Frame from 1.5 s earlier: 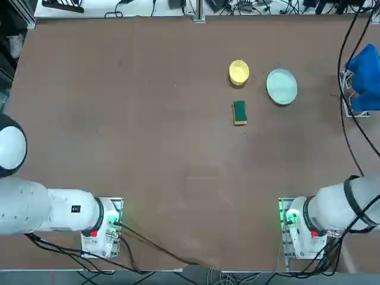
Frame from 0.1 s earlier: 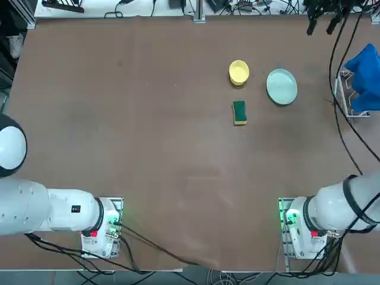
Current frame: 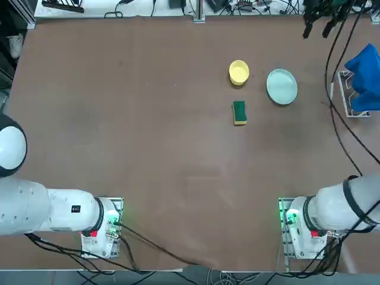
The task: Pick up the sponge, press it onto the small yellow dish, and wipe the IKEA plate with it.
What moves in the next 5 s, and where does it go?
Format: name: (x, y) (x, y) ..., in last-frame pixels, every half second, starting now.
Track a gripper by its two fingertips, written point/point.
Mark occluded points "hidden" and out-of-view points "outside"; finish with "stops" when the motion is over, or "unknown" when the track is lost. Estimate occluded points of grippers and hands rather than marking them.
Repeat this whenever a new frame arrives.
right gripper: (305, 38)/(325, 37) (287, 57)/(306, 57) (270, 75)/(287, 76) (252, 92)/(268, 93) (245, 96)/(260, 97) (237, 102)/(253, 103) (235, 107)/(251, 107) (234, 112)/(249, 112) (233, 113)/(249, 114) (232, 117)/(248, 118) (235, 118)/(245, 118)

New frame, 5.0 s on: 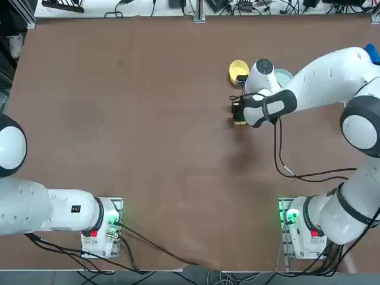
green and yellow sponge: (240, 113) (241, 111) (242, 109) (246, 95) (246, 83) (245, 76) (244, 74) (243, 74) (242, 73) stops
right gripper: (235, 118)/(245, 118) (236, 116)/(245, 116) (238, 115)/(245, 115) (243, 101)/(249, 101) (243, 87)/(250, 87) (242, 80)/(248, 80) (241, 78)/(247, 78) (240, 78)/(246, 78) stops

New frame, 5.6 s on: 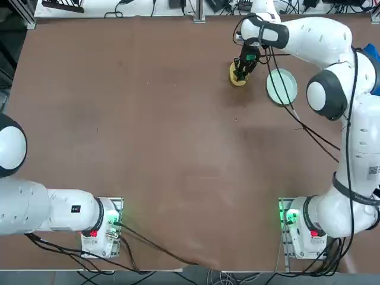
green and yellow sponge: (239, 75) (239, 75) (239, 75) (239, 75) (239, 75) (240, 72) (244, 64) (257, 57) (271, 63) (279, 77) (284, 88)
right gripper: (237, 80)/(243, 80) (237, 79)/(243, 79) (237, 79)/(243, 79) (237, 79)/(243, 79) (237, 78)/(243, 78) (237, 76)/(244, 76) (242, 68)/(249, 67) (255, 60)/(261, 58) (269, 68)/(275, 66) (277, 83)/(283, 81) (281, 94)/(287, 92)

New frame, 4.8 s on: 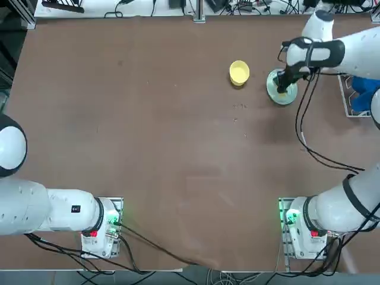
green and yellow sponge: (280, 87) (287, 90) (287, 93) (290, 91) (290, 87) (285, 81) (281, 80) (277, 82) (274, 85) (276, 88) (277, 91)
right gripper: (278, 92)/(284, 90) (284, 95)/(290, 93) (285, 97)/(291, 95) (288, 95)/(294, 93) (289, 91)/(294, 89) (283, 85)/(289, 84) (278, 84)/(284, 82) (274, 86)/(279, 84) (271, 88)/(277, 87) (273, 92)/(279, 91) (275, 96)/(281, 95)

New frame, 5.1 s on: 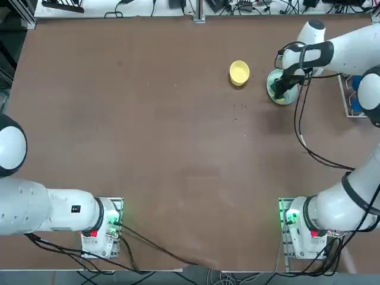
green and yellow sponge: (278, 92) (285, 92) (286, 84) (282, 81) (278, 81) (273, 83) (277, 88) (282, 87) (285, 83) (283, 79) (278, 80)
right gripper: (275, 97)/(281, 96) (282, 97)/(288, 95) (283, 90)/(289, 88) (280, 86)/(286, 84) (275, 85)/(281, 84) (269, 87)/(275, 86) (274, 93)/(280, 91) (279, 92)/(285, 91) (282, 88)/(288, 86) (280, 84)/(286, 83) (276, 85)/(282, 84)

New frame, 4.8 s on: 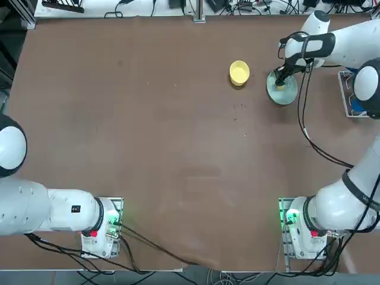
green and yellow sponge: (279, 80) (278, 81) (280, 78) (275, 81) (257, 95) (246, 106) (243, 115) (242, 124) stops
right gripper: (276, 85)/(282, 83) (276, 86)/(282, 84) (278, 83)/(284, 81) (272, 86)/(278, 85) (254, 99)/(260, 99) (242, 111)/(249, 111) (239, 121)/(246, 121) (238, 130)/(245, 130) (237, 126)/(247, 126) (234, 119)/(249, 119) (238, 94)/(254, 96)

